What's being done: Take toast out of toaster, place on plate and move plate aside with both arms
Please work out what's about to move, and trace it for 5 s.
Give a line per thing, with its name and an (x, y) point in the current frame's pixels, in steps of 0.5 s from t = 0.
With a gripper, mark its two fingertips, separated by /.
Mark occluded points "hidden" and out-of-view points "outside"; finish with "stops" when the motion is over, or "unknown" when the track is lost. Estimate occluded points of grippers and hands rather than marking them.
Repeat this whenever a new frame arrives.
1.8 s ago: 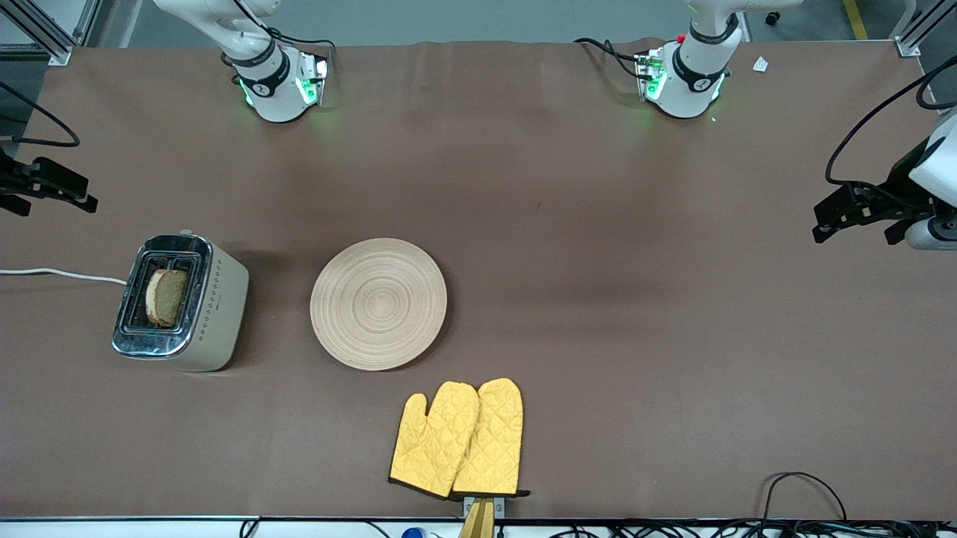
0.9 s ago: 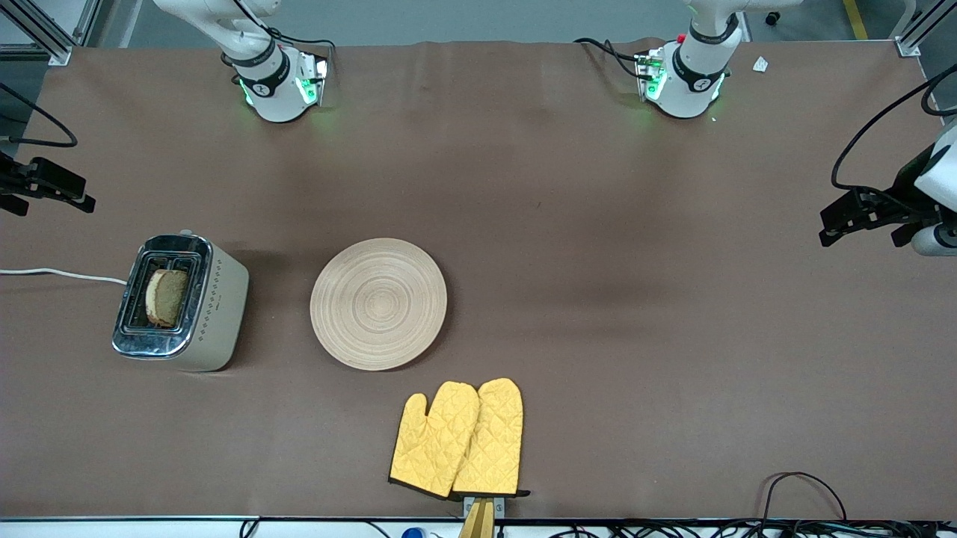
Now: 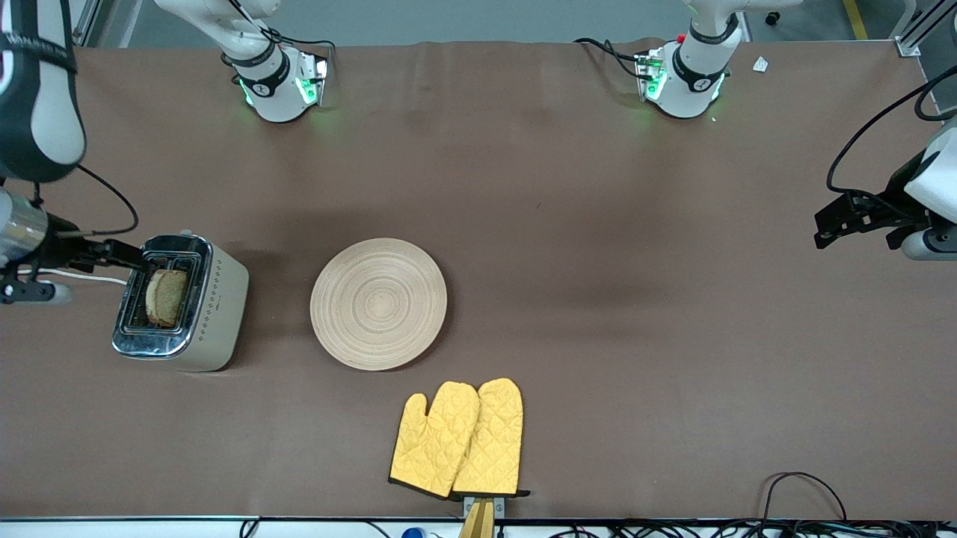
slice of toast: (167, 297) (167, 297) (166, 295) (161, 289) (185, 276) (252, 274) (307, 284) (334, 293) (360, 301) (349, 302) (345, 302)
robot's left gripper: (820, 243)/(886, 243) (822, 243)/(888, 244) (822, 243)/(888, 244) (821, 243)/(887, 244) (822, 243)/(887, 244) (822, 243)/(887, 244) (822, 243)/(887, 244) (822, 243)/(887, 244) (822, 244)/(888, 244) (824, 244)/(890, 244) (774, 239)/(829, 243)
robot's right gripper: (92, 267)/(142, 267) (121, 292)/(163, 293) (154, 291)/(162, 292) (158, 286)/(161, 286) (150, 262)/(154, 262) (234, 258)/(238, 258) (292, 275)/(295, 275) (355, 282)/(357, 282) (343, 294)/(345, 294) (322, 292)/(324, 292) (302, 293)/(321, 295)

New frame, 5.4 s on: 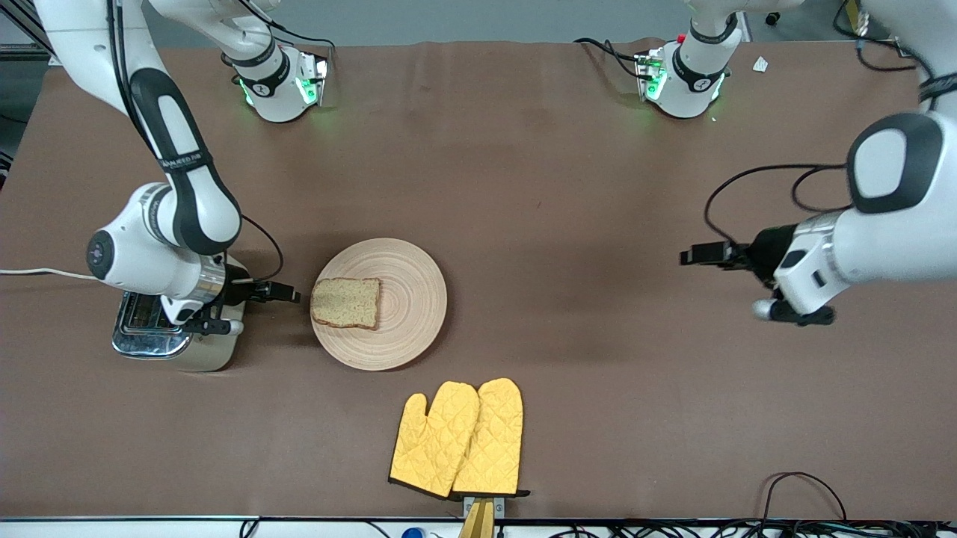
slice of toast: (345, 302) (345, 302) (345, 302) (345, 302) (344, 302) (340, 307) (359, 318) (447, 312) (574, 308) (630, 308) (631, 307)
round wooden plate: (378, 303) (378, 303) (378, 303) (378, 303) (377, 303) (373, 307) (394, 319) (484, 316) (611, 313) (666, 312) (666, 311)
robot's left gripper: (682, 259)/(721, 264) (565, 305)/(593, 302) (474, 298)/(497, 298) (424, 297)/(448, 298) (413, 299)/(433, 300) (418, 300)/(421, 301) (431, 315)/(434, 316) (543, 324)/(545, 325) (671, 321)/(672, 322) (718, 315)/(718, 316) (722, 312)/(724, 318)
robot's right gripper: (265, 298)/(296, 298) (194, 278)/(235, 274) (71, 239)/(128, 237) (30, 220)/(93, 219) (33, 218)/(95, 217) (46, 212)/(108, 210) (42, 210)/(105, 207) (49, 207)/(112, 204) (51, 205)/(114, 201) (23, 202)/(87, 201) (11, 200)/(76, 201)

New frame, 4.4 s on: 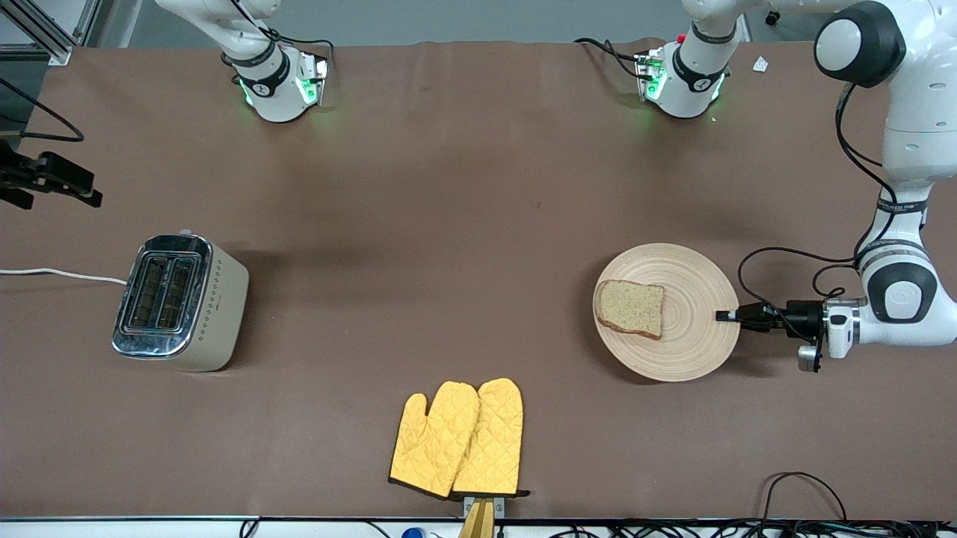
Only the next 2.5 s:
robot's left gripper: (716, 317)/(717, 318) (715, 313)/(717, 316) (791, 308)/(811, 325) (811, 288)/(858, 310) (790, 253)/(852, 263) (814, 232)/(879, 238)
robot's right gripper: (34, 203)/(97, 201) (13, 201)/(78, 201) (6, 200)/(70, 201) outside/(63, 200) stops

